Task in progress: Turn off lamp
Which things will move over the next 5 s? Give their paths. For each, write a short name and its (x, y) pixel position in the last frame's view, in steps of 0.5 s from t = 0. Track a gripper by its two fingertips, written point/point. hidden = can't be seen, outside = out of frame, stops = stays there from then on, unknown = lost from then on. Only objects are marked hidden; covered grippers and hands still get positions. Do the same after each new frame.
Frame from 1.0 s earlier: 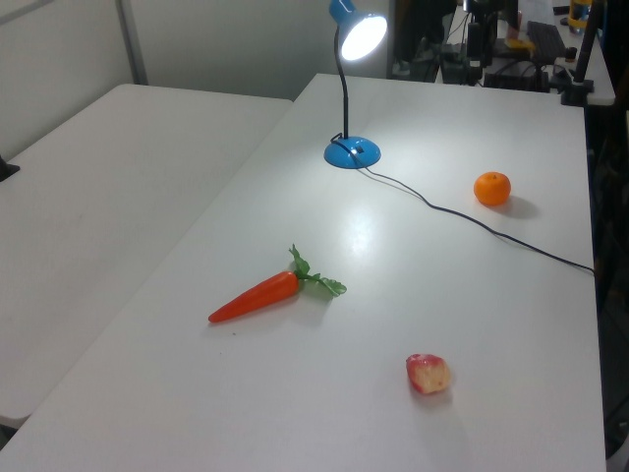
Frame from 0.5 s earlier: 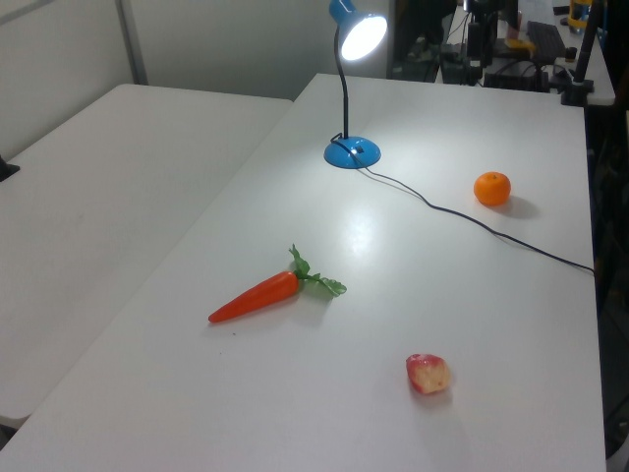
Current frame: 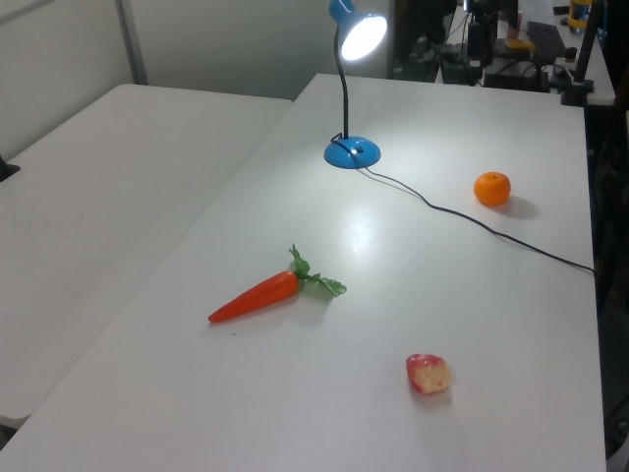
gripper: (486, 65)/(476, 78) (485, 71)/(478, 80) (485, 73)/(483, 76) (475, 65)/(472, 67) (459, 66)/(457, 68) (447, 70)/(445, 71) (426, 82)/(425, 82) (410, 98)/(409, 98) (389, 116)/(389, 116) (386, 119)/(386, 119) (377, 130)/(377, 130)

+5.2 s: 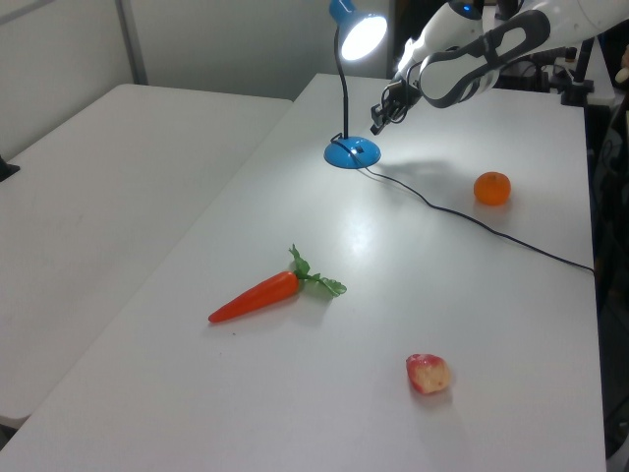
gripper: (374, 133)/(374, 133) (365, 142)/(364, 142) (362, 146)/(362, 146) (359, 147)/(359, 147) (359, 147)/(359, 147) (359, 148)/(359, 148) (360, 149)/(360, 149) (361, 148)/(361, 148) (377, 140)/(376, 140) (412, 129)/(411, 129) (456, 100)/(448, 110)

